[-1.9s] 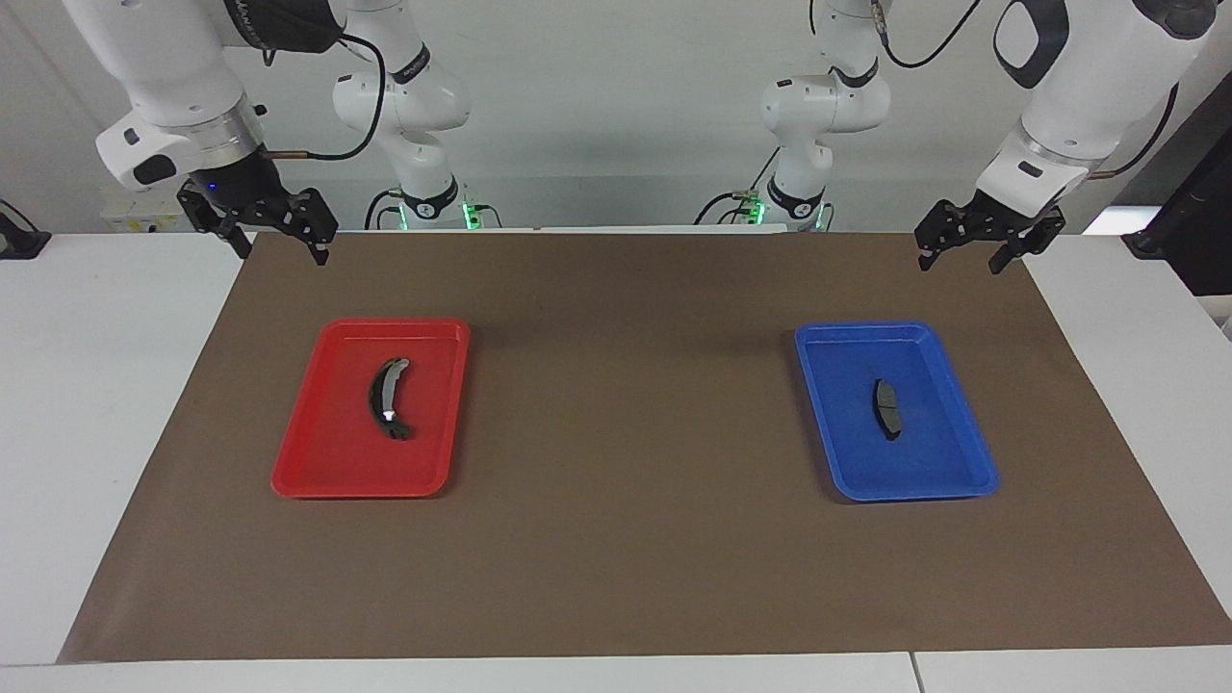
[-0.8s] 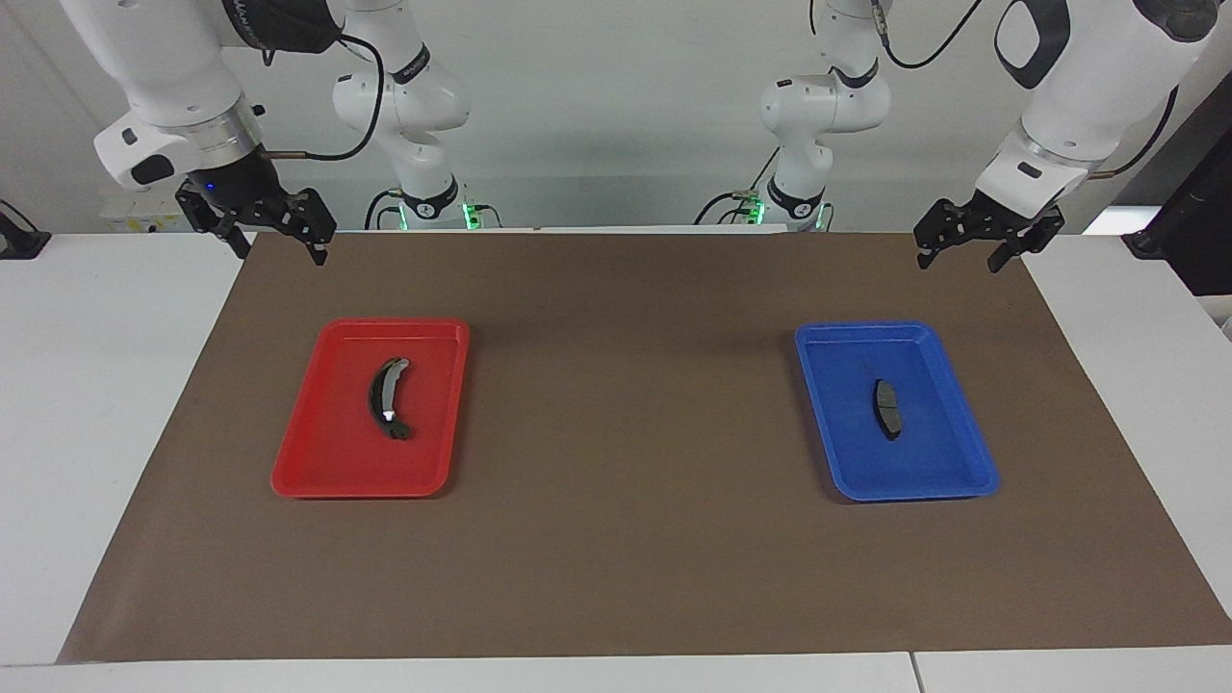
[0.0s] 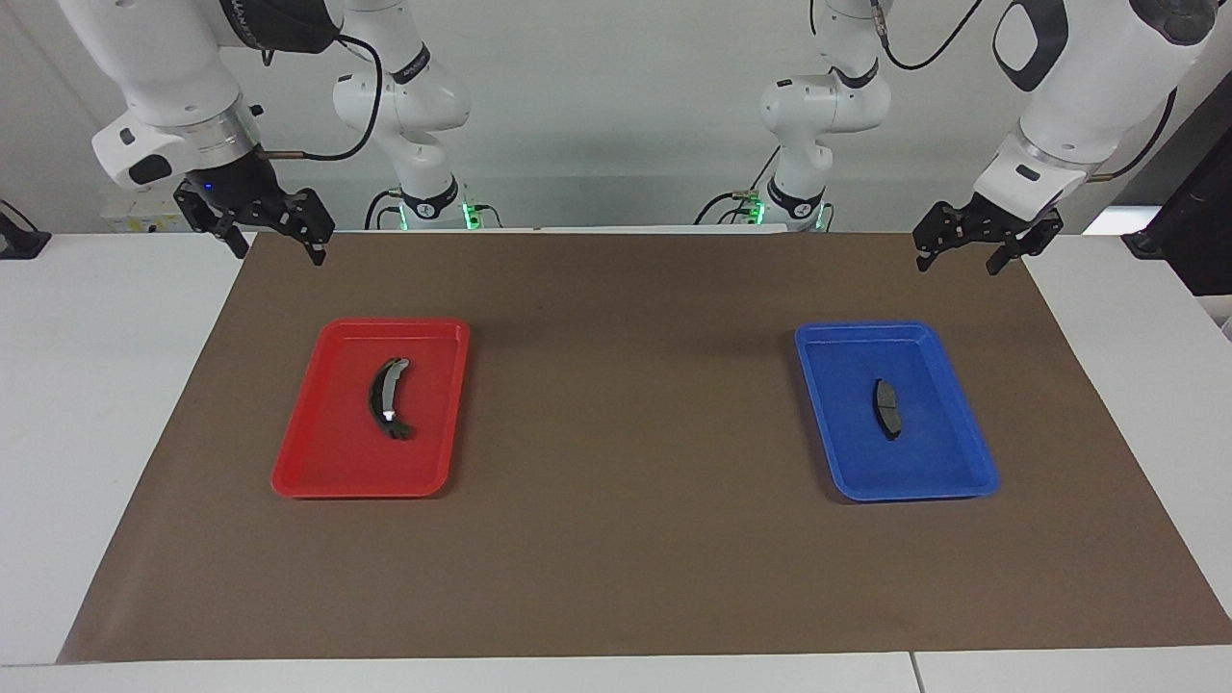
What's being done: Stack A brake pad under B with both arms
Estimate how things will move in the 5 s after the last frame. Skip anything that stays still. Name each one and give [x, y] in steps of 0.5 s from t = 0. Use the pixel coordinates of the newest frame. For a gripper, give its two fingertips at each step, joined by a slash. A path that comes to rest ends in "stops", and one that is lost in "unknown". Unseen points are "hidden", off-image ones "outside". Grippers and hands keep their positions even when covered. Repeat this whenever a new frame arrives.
curved brake shoe with silver rib: [389, 397] [389, 397] [389, 397] [389, 397] [389, 397] [389, 397] [384, 398] [376, 398] [354, 376] [361, 363] [395, 370]
small dark flat brake pad: [887, 408] [887, 408] [887, 408] [887, 408] [887, 408] [887, 408] [887, 408] [892, 395] [820, 388] [712, 376] [677, 389]
robot's left gripper: [926, 265]/[992, 267] [917, 307]/[980, 310] [898, 351]/[958, 353] [880, 386]/[935, 388] [879, 404]/[931, 407] [872, 411]/[918, 414] [876, 409]/[903, 411] [883, 392]/[905, 394] [810, 386]/[833, 386] [691, 374]/[713, 373] [646, 395]/[667, 393]
robot's right gripper: [245, 253]/[316, 260] [251, 270]/[321, 277] [322, 362]/[379, 364] [353, 396]/[404, 394] [357, 398]/[406, 396] [371, 401]/[395, 399] [369, 403]/[393, 401] [361, 403]/[386, 402] [335, 370]/[363, 369] [345, 357]/[374, 356] [381, 365]/[409, 364]

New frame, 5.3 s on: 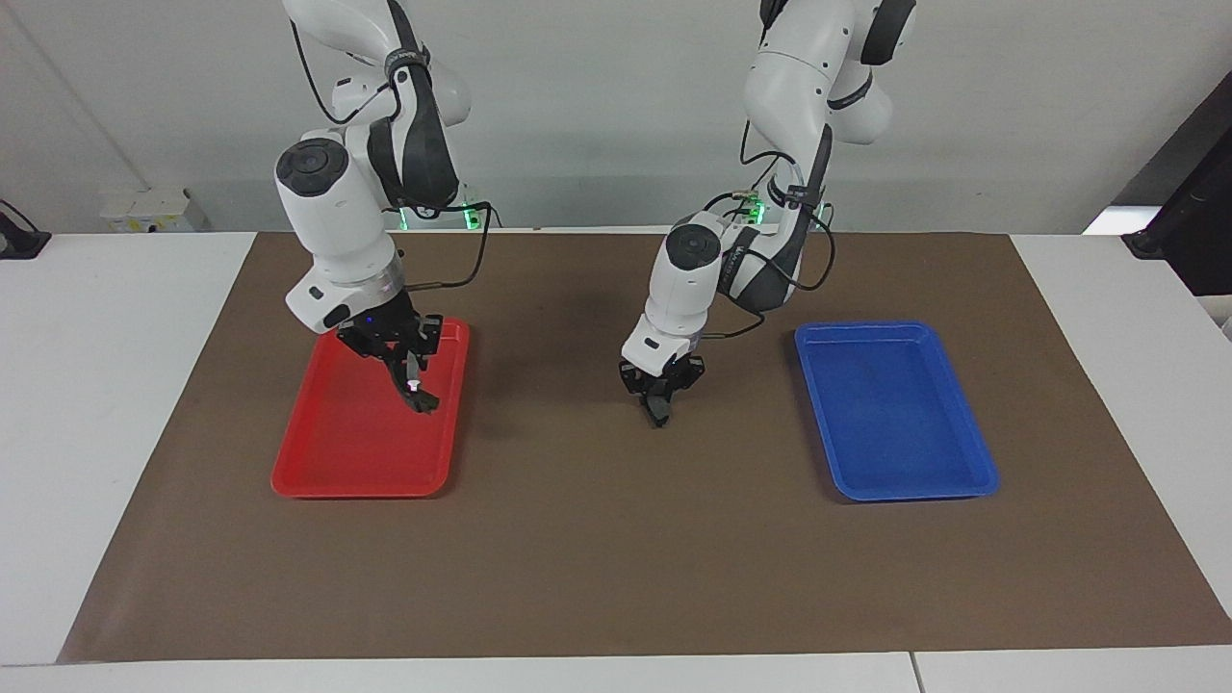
curved brake shoe with silver rib: [414, 373] [438, 373] [517, 374] [612, 382] [657, 393] stops
robot's left gripper: [643, 400]/[663, 398] [640, 404]/[687, 398] [756, 385]/[810, 381] [871, 321]/[932, 323] [900, 279]/[962, 281] [904, 266]/[966, 267] [907, 266]/[969, 267] [909, 269]/[972, 269] [910, 270]/[973, 270] stops
robot's right gripper: [394, 368]/[422, 367] [407, 368]/[435, 367] [486, 370]/[512, 367] [603, 392]/[627, 391] [631, 398]/[655, 395] [633, 400]/[656, 398] [635, 399]/[658, 396] [627, 399]/[668, 394] [620, 400]/[670, 394] [594, 395]/[649, 394] [416, 379]/[480, 389]

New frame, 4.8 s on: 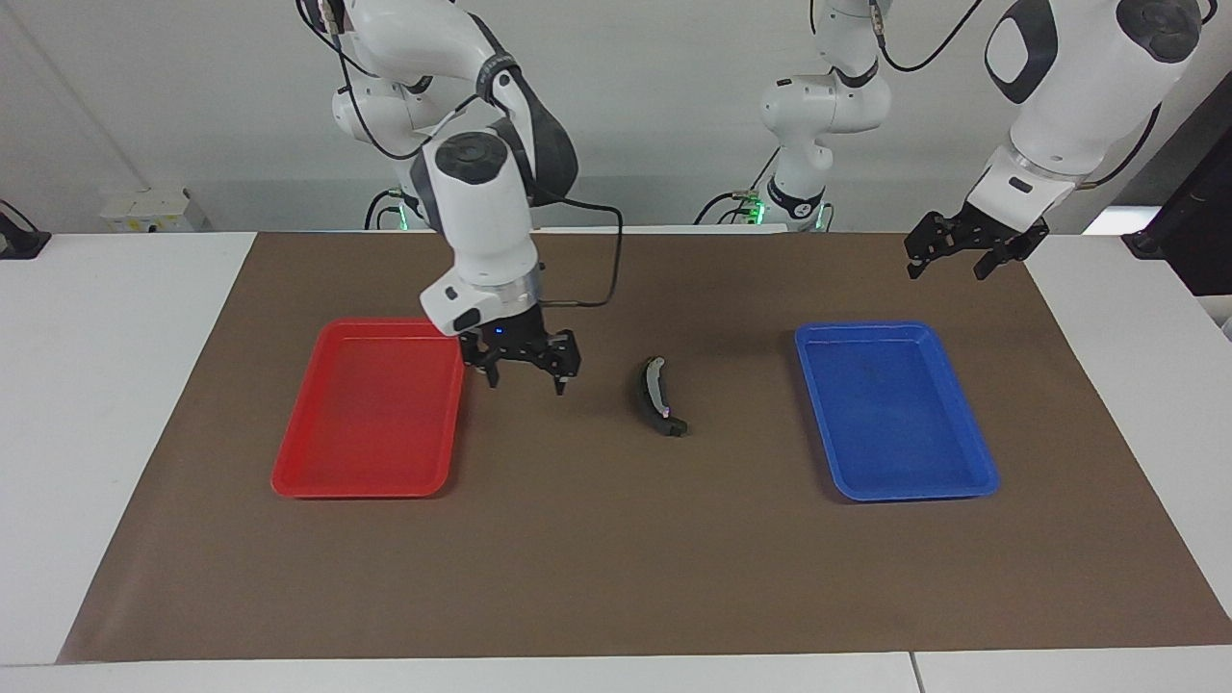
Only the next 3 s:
robot's right gripper: [493, 385]/[554, 392] [338, 343]/[403, 355] [239, 251]/[307, 263] [248, 241]/[316, 252] [260, 243]/[330, 253] stops

